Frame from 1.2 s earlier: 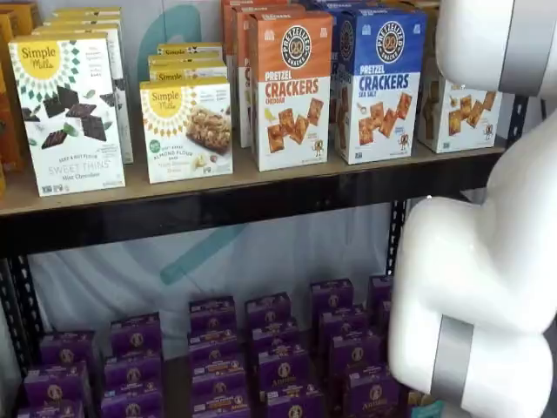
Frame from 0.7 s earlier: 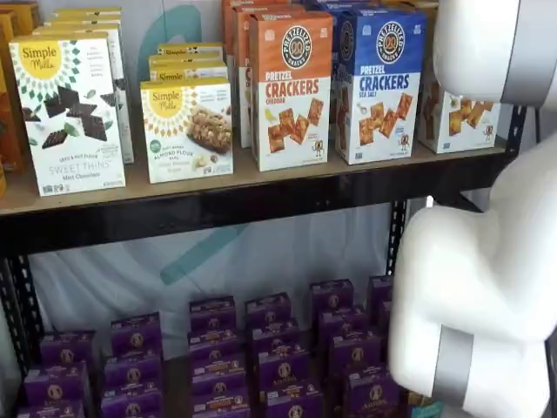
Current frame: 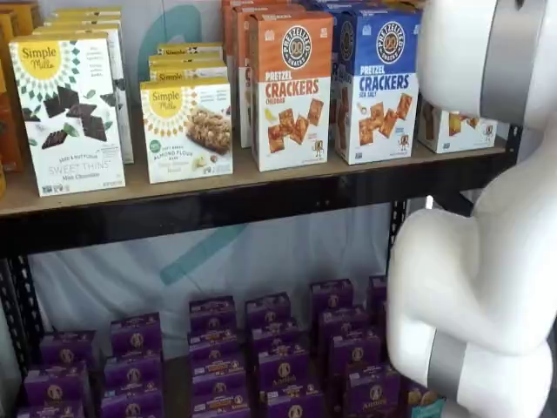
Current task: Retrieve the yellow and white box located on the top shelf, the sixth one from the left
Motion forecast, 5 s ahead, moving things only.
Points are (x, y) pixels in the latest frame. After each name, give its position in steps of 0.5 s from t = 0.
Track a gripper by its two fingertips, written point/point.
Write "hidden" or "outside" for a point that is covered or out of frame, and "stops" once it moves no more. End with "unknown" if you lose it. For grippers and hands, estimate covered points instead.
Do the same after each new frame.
yellow and white pretzel cracker box: (463, 77) (463, 77) (463, 77) (463, 77) (463, 77) (463, 77) (466, 77) (468, 77) (470, 77) (469, 77) (476, 79)
robot gripper: (458, 82)/(541, 77) (460, 80)/(543, 76) (459, 70)/(540, 66) (452, 56)/(531, 52) (447, 48)/(524, 46) (445, 44)/(520, 43) (446, 44)/(517, 43) (447, 44)/(514, 43) (447, 44)/(513, 43) (448, 44)/(513, 43) (455, 47)/(521, 45)

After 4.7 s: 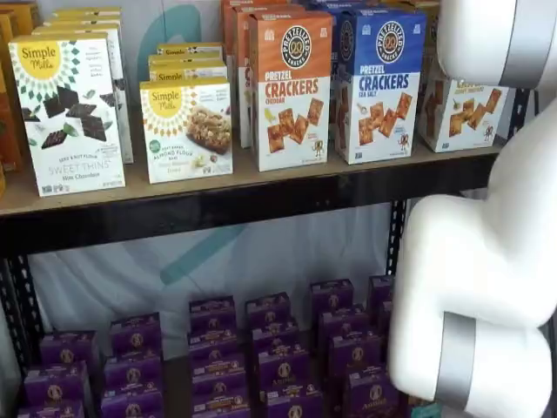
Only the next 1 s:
yellow and white pretzel cracker box: (469, 77) (480, 80) (491, 83)
robot gripper: (448, 44)/(513, 43) (460, 48)/(526, 46) (472, 52)/(539, 50)

